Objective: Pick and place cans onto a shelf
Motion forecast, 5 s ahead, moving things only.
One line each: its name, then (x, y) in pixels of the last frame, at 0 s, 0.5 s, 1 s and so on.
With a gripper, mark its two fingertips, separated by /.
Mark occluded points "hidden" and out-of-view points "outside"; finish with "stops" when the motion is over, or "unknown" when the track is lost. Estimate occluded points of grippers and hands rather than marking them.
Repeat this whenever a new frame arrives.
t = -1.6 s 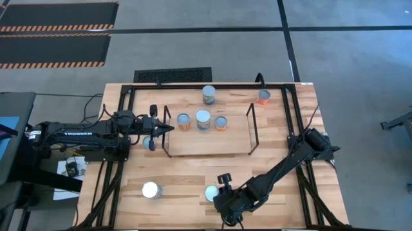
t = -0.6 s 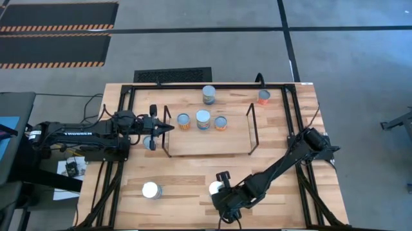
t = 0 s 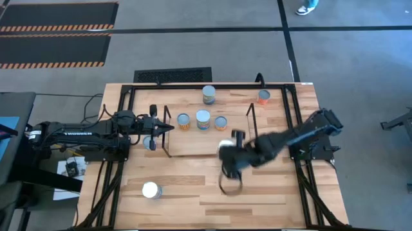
yellow-green labelled can: (226, 149) (230, 138) (234, 127) (237, 119) stops
robot's right gripper: (224, 153)/(224, 153) (231, 123)/(231, 123) (233, 119)/(233, 118) (233, 117)/(233, 117) (233, 115)/(233, 115) (232, 117)/(233, 117) (231, 118)/(233, 116) (231, 117)/(233, 115) (226, 132)/(226, 132) (229, 128)/(229, 128) (248, 96)/(248, 96)

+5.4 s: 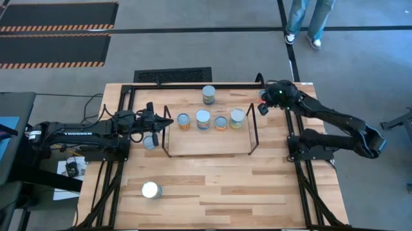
small red can: (263, 98) (263, 98) (263, 98) (263, 97) (263, 95) (256, 98) (231, 116) (208, 133) (199, 142) (196, 144) (196, 145)
robot's right gripper: (261, 95)/(261, 95) (261, 103)/(265, 100) (260, 101)/(264, 98) (258, 98)/(263, 94) (259, 96)/(259, 95) (263, 87)/(263, 87) (238, 105)/(238, 105) (204, 143)/(204, 143) (194, 145)/(194, 145) (194, 148)/(194, 146) (195, 144)/(195, 141)

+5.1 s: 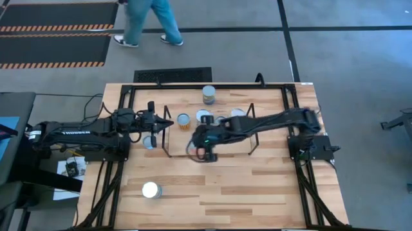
robot's left gripper: (174, 123)/(174, 123) (178, 125)/(178, 125) (196, 138)/(196, 138) (200, 150)/(199, 153) (198, 147)/(198, 151) (198, 147)/(197, 150) (188, 145)/(188, 145) (185, 142)/(185, 142) (185, 140)/(185, 141) (190, 137)/(190, 140) (188, 159)/(188, 160)
robot's right gripper: (197, 142)/(197, 140) (222, 135)/(222, 135) (245, 135)/(245, 135) (247, 137)/(247, 137) (248, 139)/(248, 139) (248, 139)/(248, 139) (248, 139)/(248, 139) (248, 139)/(248, 139) (248, 139)/(248, 139) (248, 139)/(248, 139) (254, 146)/(254, 146)

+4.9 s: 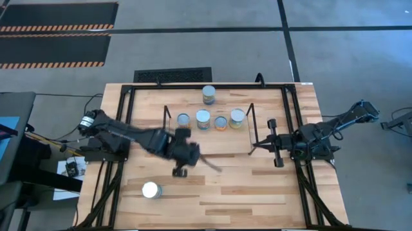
pale can with bright lid: (152, 191) hidden (152, 191) (152, 191) (154, 190) (175, 178) (208, 152) (206, 145) (205, 138) (204, 134) (204, 134)
robot's left gripper: (191, 154)/(191, 154) (162, 187)/(162, 187) (155, 192)/(157, 198) (153, 190)/(155, 196) (154, 192)/(154, 193) (178, 193)/(178, 193) (204, 152)/(204, 152) (205, 144)/(205, 144) (204, 138)/(204, 138) stops

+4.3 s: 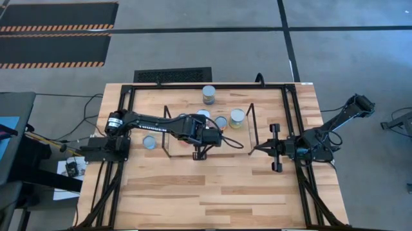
robot's left gripper: (203, 138)/(203, 138) (203, 137)/(204, 137) (204, 135)/(204, 137) (203, 136)/(203, 138) (194, 147)/(194, 148) (184, 118)/(184, 118) (177, 96)/(177, 96) (172, 90)/(172, 90) (164, 112)/(164, 112) (169, 115)/(169, 115) (169, 106)/(169, 106)
robot's right gripper: (255, 148)/(255, 148) (255, 148)/(255, 148) (255, 148)/(255, 148) (255, 148)/(255, 148) (257, 153)/(257, 152) (255, 143)/(255, 142) (248, 108)/(248, 108) (233, 94)/(233, 94) (230, 92)/(230, 92) (220, 89)/(220, 88) (211, 93)/(211, 92)

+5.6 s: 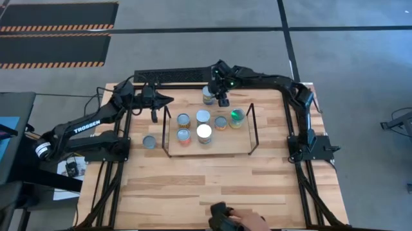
blue and white can: (209, 95) (207, 93) (214, 86) (220, 106) (227, 127) (236, 137) stops
robot's right gripper: (211, 98)/(210, 91) (211, 95)/(210, 92) (212, 88)/(211, 88) (225, 96)/(225, 96) (231, 134)/(231, 134) (236, 139)/(236, 139) (236, 133)/(236, 133) stops

